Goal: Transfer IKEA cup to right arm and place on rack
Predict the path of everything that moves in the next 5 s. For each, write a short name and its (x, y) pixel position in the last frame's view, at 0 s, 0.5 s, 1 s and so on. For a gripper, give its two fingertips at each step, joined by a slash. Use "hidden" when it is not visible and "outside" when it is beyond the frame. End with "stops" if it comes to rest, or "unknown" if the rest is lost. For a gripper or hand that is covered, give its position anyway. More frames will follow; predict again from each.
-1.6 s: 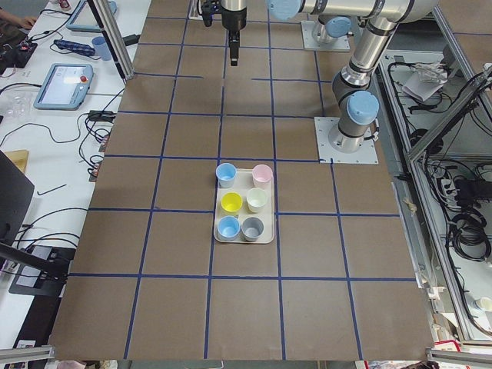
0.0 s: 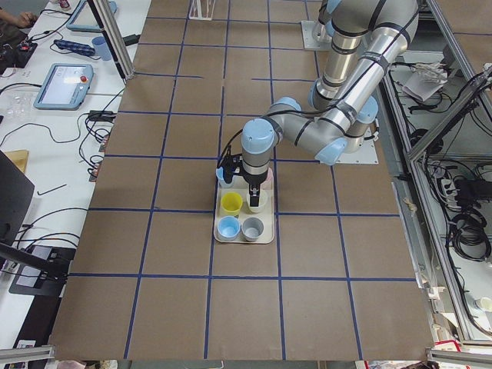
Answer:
robot's left gripper: (254, 203)/(254, 181) (258, 218)/(259, 196) (258, 219)/(259, 199) (260, 215)/(261, 197) (260, 214)/(261, 198) (260, 214)/(261, 200) (260, 213)/(260, 201) (258, 210)/(259, 205) (258, 209)/(258, 208) (262, 203)/(262, 202) (261, 178)/(261, 177)

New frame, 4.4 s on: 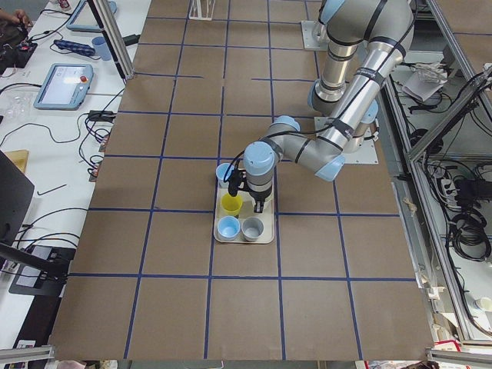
cream plastic cup: (259, 195) hidden hidden hidden hidden (219, 7) hidden hidden hidden hidden hidden
robot's left gripper: (261, 205)/(261, 204) (262, 187)/(262, 186) (253, 133)/(253, 132) (233, 80)/(233, 79) (222, 38)/(222, 37) (221, 0)/outside outside outside outside outside outside

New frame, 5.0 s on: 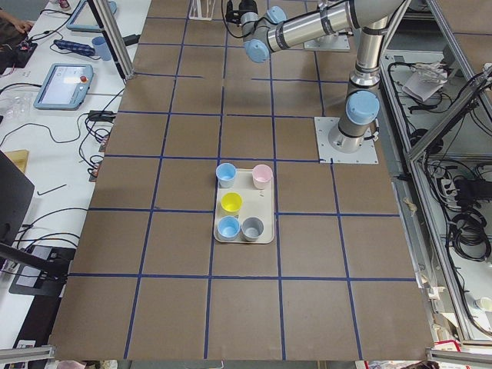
robot's left gripper: outside outside outside outside outside outside (235, 4)/outside (236, 35)/(234, 13) (236, 62)/(234, 38) (235, 77)/(235, 56) (232, 68)/(233, 52)

